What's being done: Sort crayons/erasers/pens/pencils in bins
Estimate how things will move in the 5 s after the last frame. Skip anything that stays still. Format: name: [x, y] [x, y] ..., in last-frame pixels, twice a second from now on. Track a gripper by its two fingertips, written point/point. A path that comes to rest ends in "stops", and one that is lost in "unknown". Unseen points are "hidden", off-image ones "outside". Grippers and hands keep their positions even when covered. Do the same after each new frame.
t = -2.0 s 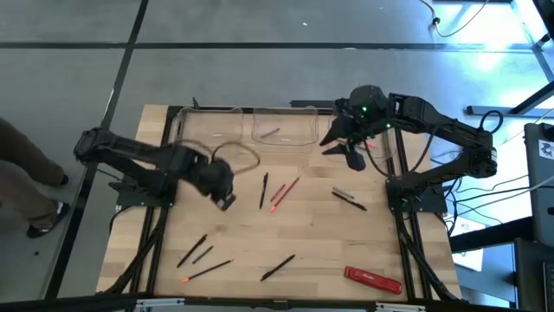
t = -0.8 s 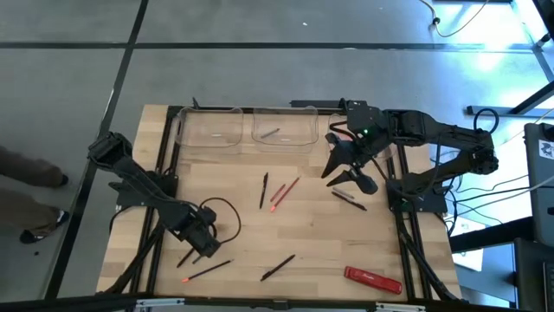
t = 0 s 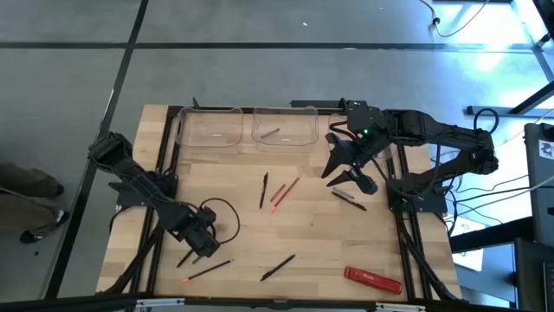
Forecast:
black pen: [192, 250] [191, 252] [191, 252] [198, 241] [207, 227] [212, 169] [214, 133] [211, 133] stops
robot's left gripper: [202, 237]/[205, 240] [203, 239]/[206, 243] [203, 239]/[204, 240] [214, 238]/[215, 239] [223, 213]/[224, 214] [231, 157]/[232, 158] [220, 113]/[221, 115] [220, 117]/[221, 119] [221, 126]/[222, 127] [220, 123]/[221, 127] [218, 119]/[220, 122]
robot's right gripper: [327, 186]/[322, 179] [327, 186]/[322, 179] [327, 186]/[322, 179] [326, 184]/[321, 176] [325, 181]/[321, 173] [319, 163]/[318, 154] [307, 132]/[308, 124] [302, 127]/[304, 119] stops

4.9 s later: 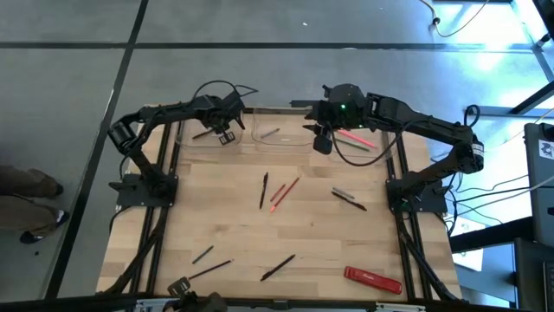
red pencil with orange eraser: [285, 195] [285, 195] [285, 195] [285, 195] hidden hidden hidden hidden hidden [328, 165] [350, 144]
robot's left gripper: [219, 122]/[221, 125] [221, 121]/[224, 124] [236, 155]/[238, 159] [233, 181]/[235, 186] [232, 188]/[233, 192] [232, 187]/[234, 191] [232, 186]/[234, 191] [232, 186]/[234, 191] [232, 186]/[234, 190] [236, 179]/[238, 183] [241, 175]/[243, 179]
robot's right gripper: [304, 126]/[305, 118] [321, 139]/[322, 132] [310, 174]/[307, 166] [290, 203]/[286, 196] [276, 214]/[272, 208] [275, 214]/[271, 209] [275, 210]/[272, 205] [274, 208]/[273, 207] [280, 203]/[279, 201] [304, 160]/[304, 158] [336, 124]/[337, 122]

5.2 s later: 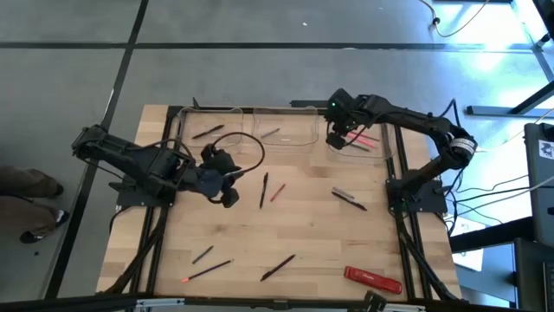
robot's left gripper: [241, 169]/[243, 174] [242, 160]/[244, 164] [241, 158]/[244, 162] [235, 157]/[238, 160] [230, 166]/[233, 168] [229, 167]/[233, 169] [230, 171]/[232, 174] [231, 174]/[234, 177] stops
robot's right gripper: [336, 128]/[337, 126] [338, 130]/[339, 129] [338, 132]/[340, 127] [334, 130]/[337, 125] [310, 161]/[308, 155] [284, 185]/[282, 180] [280, 196]/[277, 191] [279, 195]/[276, 191] [279, 196]/[277, 194] [278, 195]/[278, 194] [276, 180]/[276, 180]

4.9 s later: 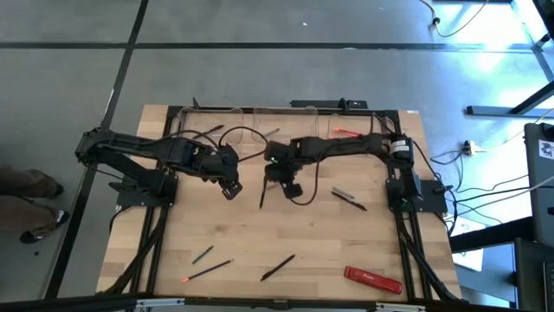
red crayon: [275, 185] [274, 184] [274, 184] [274, 184] hidden hidden hidden hidden hidden hidden [285, 141]
robot's left gripper: [233, 174]/[235, 177] [233, 176]/[235, 179] [235, 176]/[237, 179] [235, 176]/[238, 179] [235, 176]/[238, 179] [235, 176]/[238, 179] [235, 176]/[238, 179] [236, 172]/[239, 176] [238, 154]/[242, 158] [238, 155]/[241, 158] [213, 185]/[217, 187]
robot's right gripper: [276, 182]/[276, 182] [278, 177]/[278, 175] [280, 182]/[278, 176] [281, 185]/[279, 180] [281, 183]/[281, 183] [280, 181]/[280, 180] [276, 157]/[275, 156] [281, 133]/[281, 132] [289, 134]/[289, 133] [290, 131]/[291, 126] [283, 134]/[284, 129]

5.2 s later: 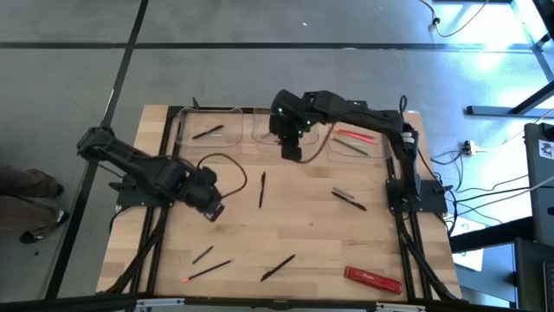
robot's left gripper: [205, 201]/[208, 204] [191, 229]/[195, 232] [193, 245]/[196, 248] [193, 244]/[197, 249] [199, 252]/[203, 257] [200, 253]/[203, 259] [199, 252]/[202, 258] [199, 253]/[200, 254] [201, 254]/[201, 254] [210, 255]/[210, 255] [218, 237]/[218, 237]
robot's right gripper: [279, 143]/[279, 138] [276, 164]/[275, 158] [275, 172]/[273, 166] [276, 179]/[274, 173] [276, 179]/[274, 173] [276, 179]/[274, 173] [276, 179]/[274, 173] [276, 177]/[273, 171] [281, 172]/[279, 166] [292, 163]/[289, 156] [304, 153]/[302, 146]

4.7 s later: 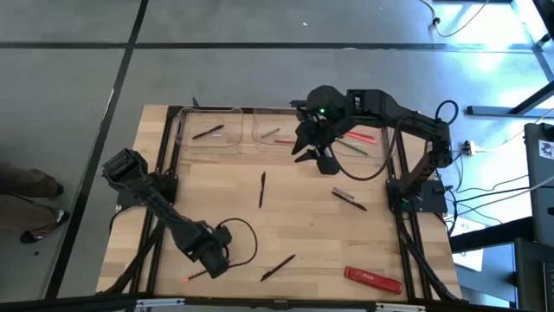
dark green crayon: hidden hidden [254, 168] [265, 126] [275, 126] [276, 130] stops
robot's left gripper: [215, 252]/[215, 253] [222, 223]/[222, 224] [242, 178]/[242, 178] [266, 122]/[266, 122] [275, 129]/[275, 129] [274, 129]/[275, 131] [270, 126]/[271, 129] [245, 156]/[247, 159] [223, 204]/[226, 207] [200, 238]/[202, 242] [189, 263]/[191, 266]
robot's right gripper: [295, 161]/[292, 155] [310, 147]/[307, 139] [318, 125]/[317, 117] [318, 116]/[317, 108] [316, 111]/[316, 103] [316, 111]/[316, 104] [317, 113]/[317, 105] [322, 124]/[321, 117] [318, 141]/[316, 134] [313, 168]/[309, 161] [319, 192]/[314, 185]

